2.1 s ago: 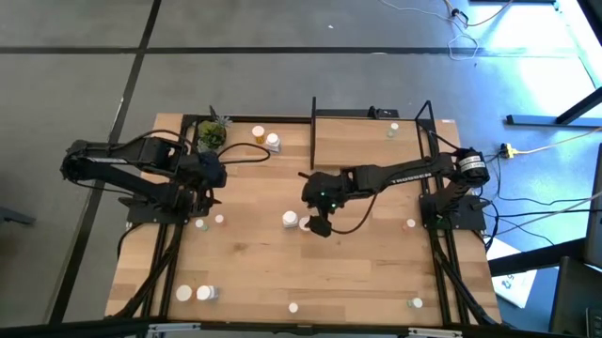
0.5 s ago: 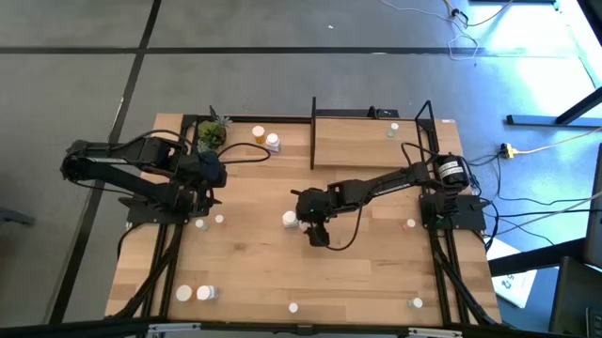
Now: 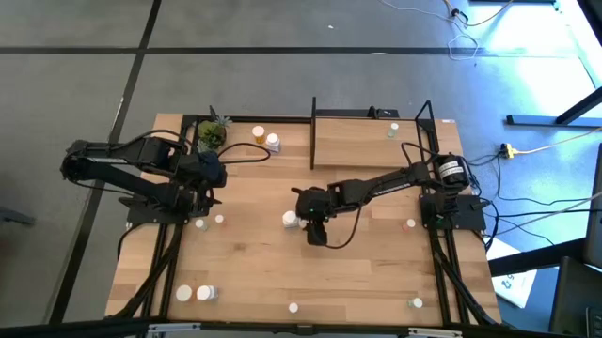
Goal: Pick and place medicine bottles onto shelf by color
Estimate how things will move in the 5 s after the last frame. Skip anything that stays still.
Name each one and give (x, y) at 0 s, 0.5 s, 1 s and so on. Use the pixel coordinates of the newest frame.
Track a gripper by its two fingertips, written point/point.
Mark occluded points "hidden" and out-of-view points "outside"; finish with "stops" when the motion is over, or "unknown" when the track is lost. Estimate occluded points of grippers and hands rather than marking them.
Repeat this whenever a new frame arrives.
orange medicine bottle with white cap: (306, 224) (307, 218) (316, 199) (333, 173) (350, 149) (359, 138) (369, 132) stops
robot's left gripper: (224, 184)/(221, 203) (224, 184)/(221, 203) (224, 184)/(222, 203) (228, 178)/(227, 197) (231, 175)/(231, 194) (233, 175)/(233, 194) (237, 171)/(238, 190) (245, 156)/(250, 175) (249, 152)/(254, 171) (249, 152)/(254, 171) (251, 142)/(258, 161)
robot's right gripper: (303, 229)/(304, 217) (305, 222)/(307, 211) (312, 205)/(316, 194) (328, 178)/(334, 169) (342, 153)/(351, 147) (347, 143)/(358, 138) (357, 133)/(368, 131) (363, 130)/(375, 128) (367, 129)/(379, 129) stops

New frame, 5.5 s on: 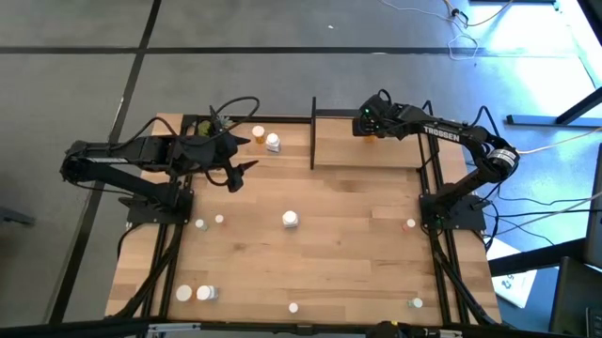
robot's left gripper: (251, 142)/(258, 161) (251, 142)/(258, 161) (251, 142)/(258, 161) (251, 142)/(258, 161) (251, 142)/(258, 161) (251, 142)/(258, 161) (251, 142)/(258, 161) (250, 143)/(257, 162) (250, 143)/(257, 162) (251, 150)/(257, 169) (254, 167)/(256, 187)
robot's right gripper: (367, 128)/(381, 129) (367, 128)/(381, 128) (368, 124)/(381, 124) (355, 134)/(364, 131) (362, 140)/(364, 139) (365, 139)/(365, 139) (369, 136)/(369, 136) (372, 133)/(372, 133) (370, 130)/(370, 130) (336, 165)/(336, 165) (329, 193)/(329, 191)

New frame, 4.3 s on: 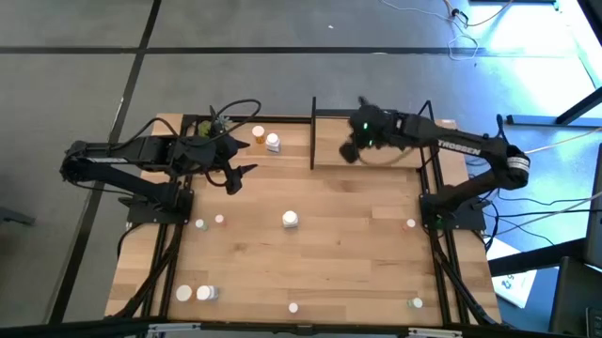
robot's left gripper: (251, 147)/(257, 166) (254, 166)/(257, 185) (254, 169)/(255, 189) (244, 179)/(245, 198) (223, 203)/(229, 220) (213, 211)/(221, 226) (214, 211)/(221, 227) stops
robot's right gripper: (346, 141)/(346, 141) (331, 184)/(331, 184) (326, 205)/(325, 200) (327, 209)/(323, 196) stops

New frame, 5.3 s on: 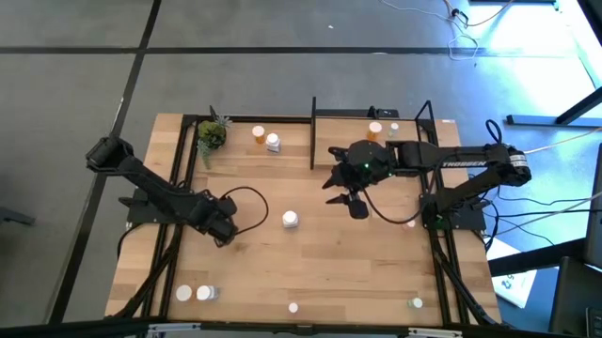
small pink bottle with white cap: hidden hidden hidden hidden (267, 177) (277, 167) (277, 166) (277, 166) (282, 169) (293, 183) (297, 192)
robot's left gripper: (219, 213)/(224, 224) (219, 219)/(221, 224) (219, 222)/(222, 227) (242, 216)/(244, 221) (264, 178)/(266, 183) (277, 164)/(279, 170) (276, 165)/(278, 170) (276, 165)/(278, 171) (280, 167)/(281, 173) (291, 182)/(292, 187) (294, 190)/(295, 195)
robot's right gripper: (326, 203)/(323, 189) (326, 202)/(323, 188) (327, 202)/(324, 188) (340, 192)/(338, 178) (337, 192)/(336, 178) (323, 187)/(322, 172) (291, 181)/(291, 166) (285, 177)/(285, 163) (307, 172)/(308, 157) (329, 171)/(330, 157) (352, 197)/(349, 183)

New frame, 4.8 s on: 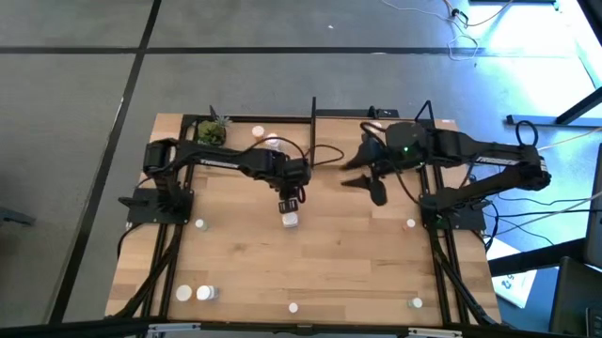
robot's left gripper: (294, 188)/(294, 193) (299, 194)/(300, 198) (300, 195)/(300, 200) (299, 195)/(300, 200) (295, 196)/(296, 200) (293, 195)/(295, 200) (293, 193)/(295, 202) (292, 189)/(294, 200) (287, 176)/(290, 188) (272, 173)/(277, 185) (251, 177)/(255, 190)
robot's right gripper: (343, 187)/(342, 173) (360, 198)/(359, 185) stops

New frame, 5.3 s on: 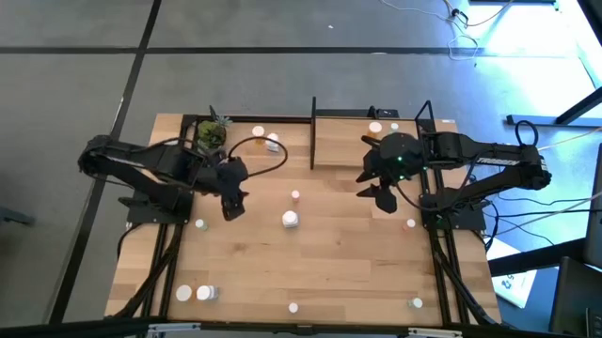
robot's right gripper: (356, 195)/(356, 182) (335, 186)/(335, 173) (310, 196)/(311, 184) (297, 202)/(296, 191) (295, 201)/(295, 189) (294, 200)/(294, 188) (294, 202)/(293, 190) (293, 200)/(293, 192) (293, 199)/(293, 192) (291, 198)/(293, 191) (291, 190)/(292, 183)

